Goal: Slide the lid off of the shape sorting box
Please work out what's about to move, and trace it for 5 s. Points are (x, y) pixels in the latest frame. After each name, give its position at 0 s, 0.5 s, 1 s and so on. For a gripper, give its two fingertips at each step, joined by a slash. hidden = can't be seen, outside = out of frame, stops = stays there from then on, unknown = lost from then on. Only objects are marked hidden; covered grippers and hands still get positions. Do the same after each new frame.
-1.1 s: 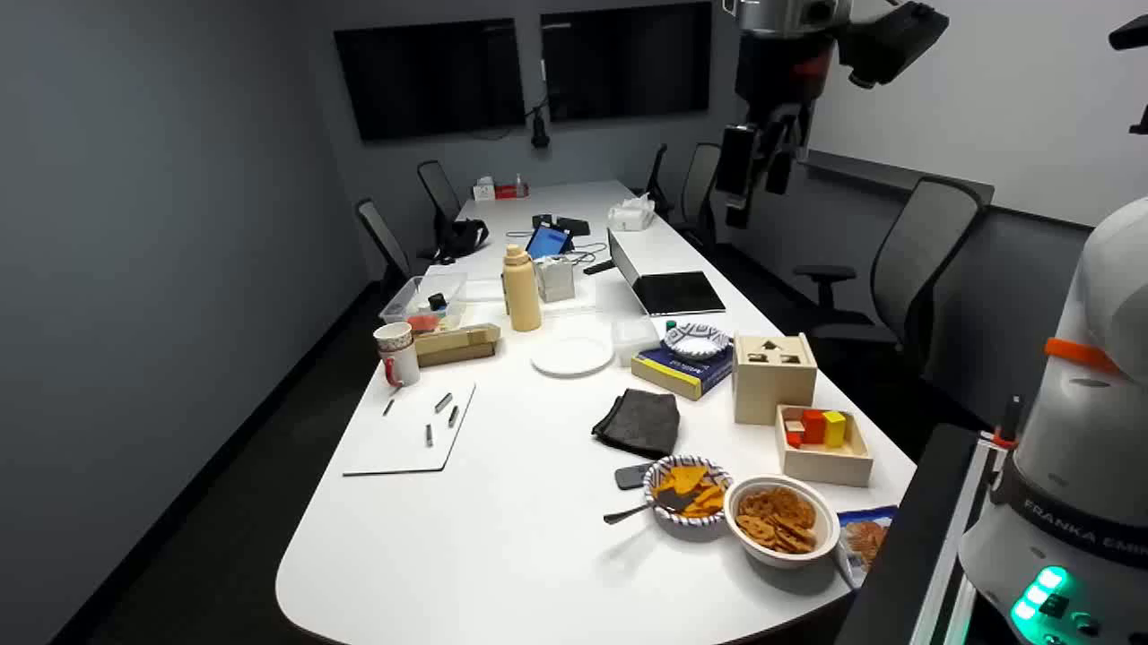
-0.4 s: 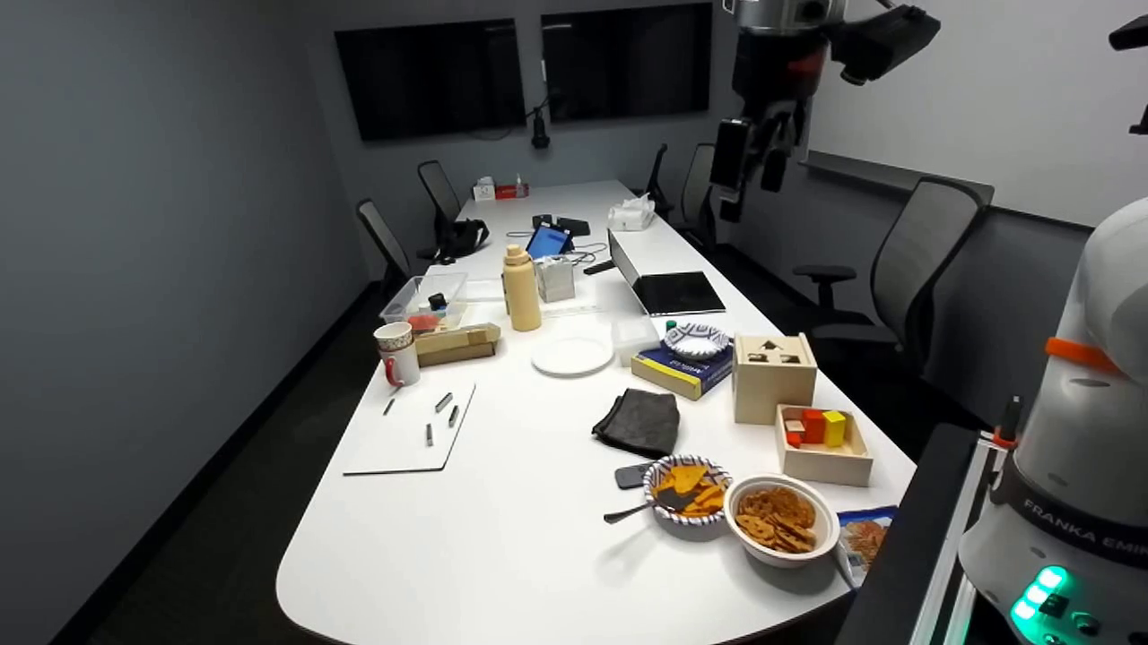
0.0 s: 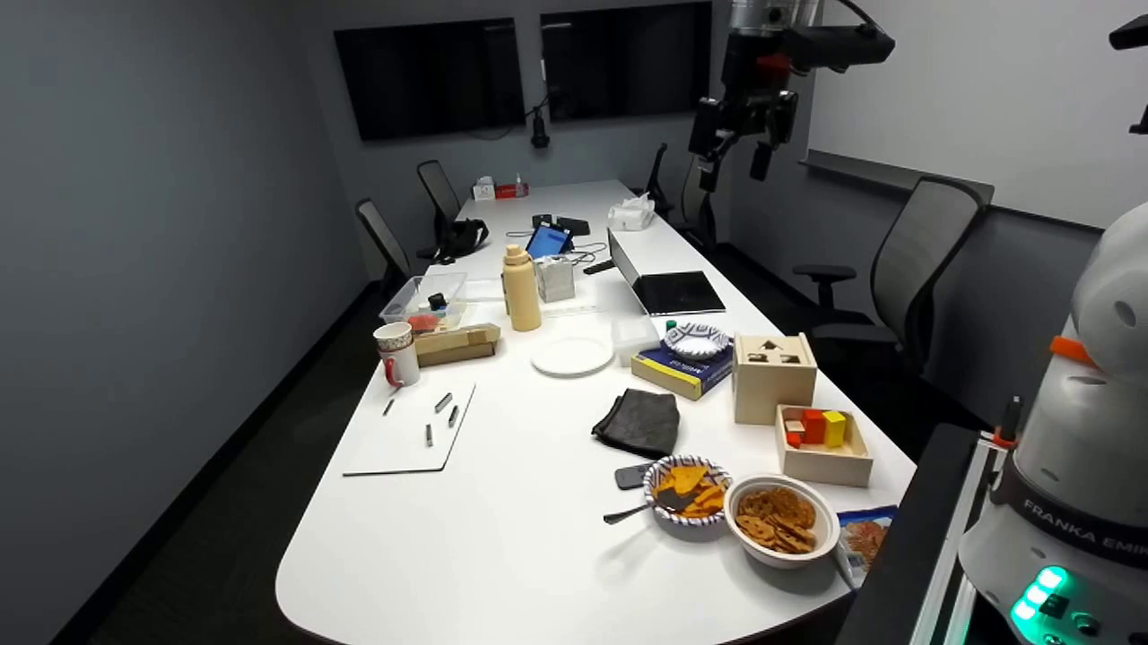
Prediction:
gripper: (755, 179)/(709, 192) (756, 228)/(705, 234) (757, 265)/(706, 267) (771, 290)/(723, 293) (787, 318)/(739, 322) (797, 339)/(750, 343) (807, 348)/(759, 352) stops

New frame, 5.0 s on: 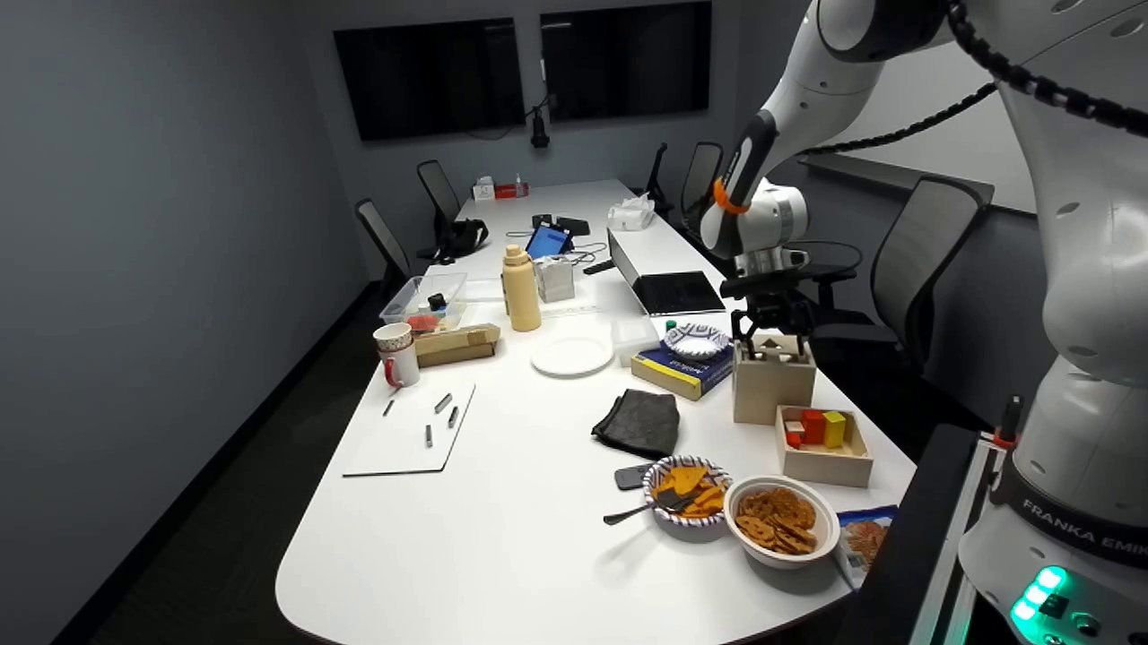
gripper: (801, 354)/(756, 359) (801, 347)/(756, 351) (796, 343)/(752, 347) (796, 340)/(752, 345) (798, 338)/(755, 344) (798, 335)/(756, 342) (798, 336)/(756, 344) (796, 333)/(755, 342) (795, 330)/(754, 339) (795, 327)/(753, 336) (790, 314)/(749, 323)

